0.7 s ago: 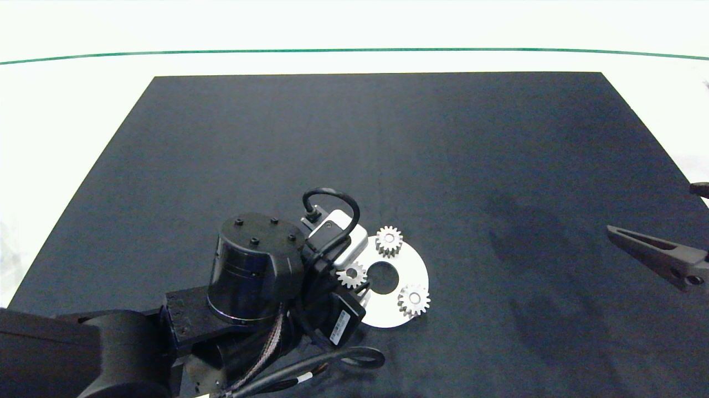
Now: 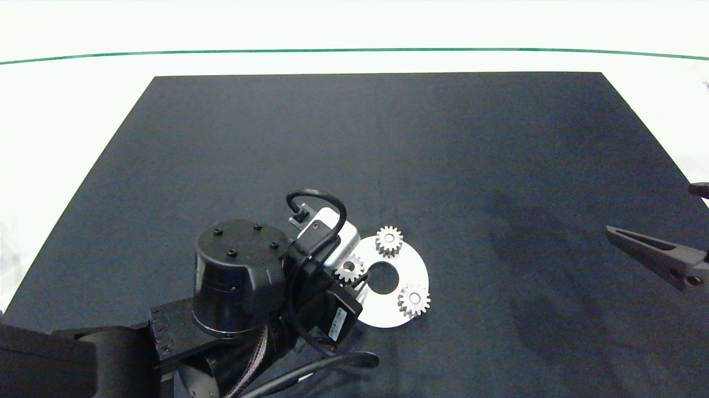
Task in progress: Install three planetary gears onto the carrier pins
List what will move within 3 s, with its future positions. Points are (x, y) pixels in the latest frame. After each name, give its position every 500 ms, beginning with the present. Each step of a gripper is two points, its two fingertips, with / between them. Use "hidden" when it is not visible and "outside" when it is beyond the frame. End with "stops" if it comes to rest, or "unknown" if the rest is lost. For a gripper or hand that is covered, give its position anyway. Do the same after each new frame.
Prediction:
white planetary gear: (349, 268) (347, 274) (346, 279) (348, 283) stops
robot's left gripper: (346, 259)/(356, 268) (343, 262)/(354, 270) (343, 270)/(354, 278) (345, 271)/(356, 280) (327, 257)/(379, 301) (317, 237)/(372, 277) (135, 200)/(206, 225)
robot's right gripper: (610, 226)/(693, 184) (609, 226)/(692, 184) (607, 226)/(690, 185) (606, 227)/(689, 186) (606, 227)/(688, 186) (608, 227)/(691, 185) (664, 242)/outside

